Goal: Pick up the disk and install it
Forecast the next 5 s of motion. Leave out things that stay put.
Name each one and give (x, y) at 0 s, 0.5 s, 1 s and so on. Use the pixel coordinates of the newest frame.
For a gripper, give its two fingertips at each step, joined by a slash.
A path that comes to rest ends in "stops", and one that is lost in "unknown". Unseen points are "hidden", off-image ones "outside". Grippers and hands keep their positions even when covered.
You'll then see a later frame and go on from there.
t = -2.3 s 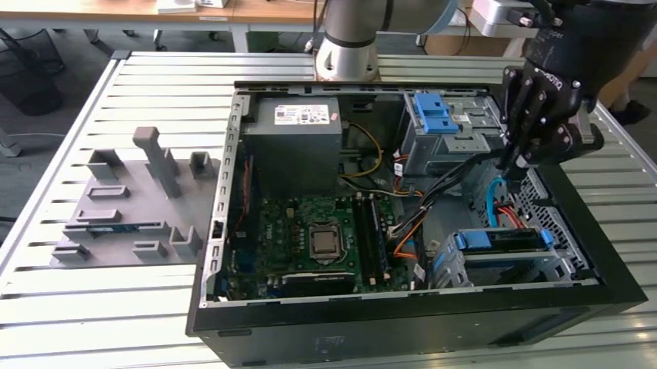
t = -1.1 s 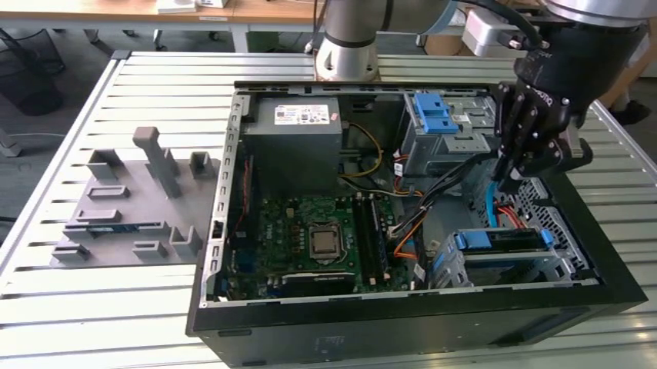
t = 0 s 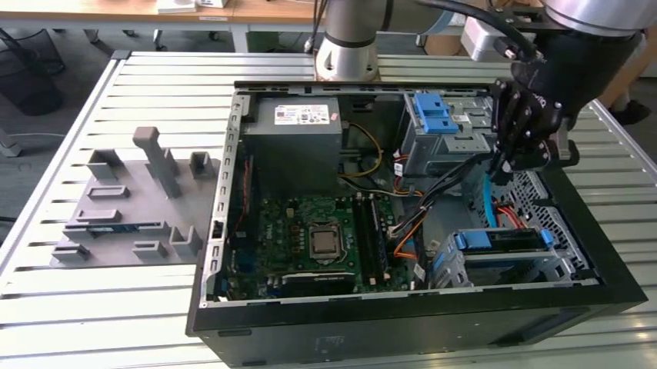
blue SATA cable: (490, 194) (490, 200) (491, 206) (491, 206) (492, 206) (494, 207) stops
gripper: (497, 174)/(499, 178) (498, 183)/(500, 188) (500, 198)/(502, 202) (501, 203)/(503, 207) (498, 205)/(500, 210) (499, 211)/(501, 216) (500, 217)/(502, 221) (502, 220)/(503, 224) stops

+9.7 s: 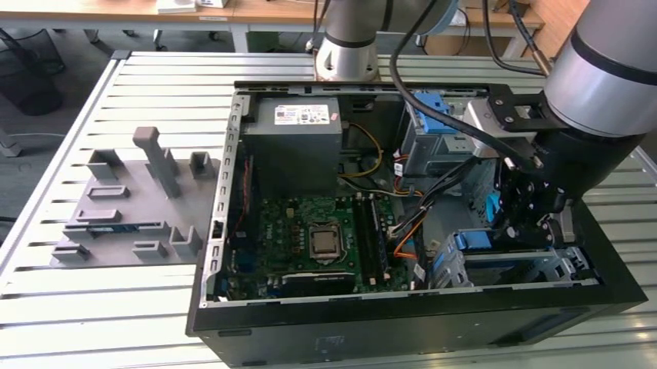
gripper: (502, 228)/(506, 236) (503, 226)/(507, 236) (504, 225)/(508, 235) (505, 222)/(510, 233) (507, 221)/(511, 231) (515, 225)/(515, 225) (523, 225)/(523, 225) stops

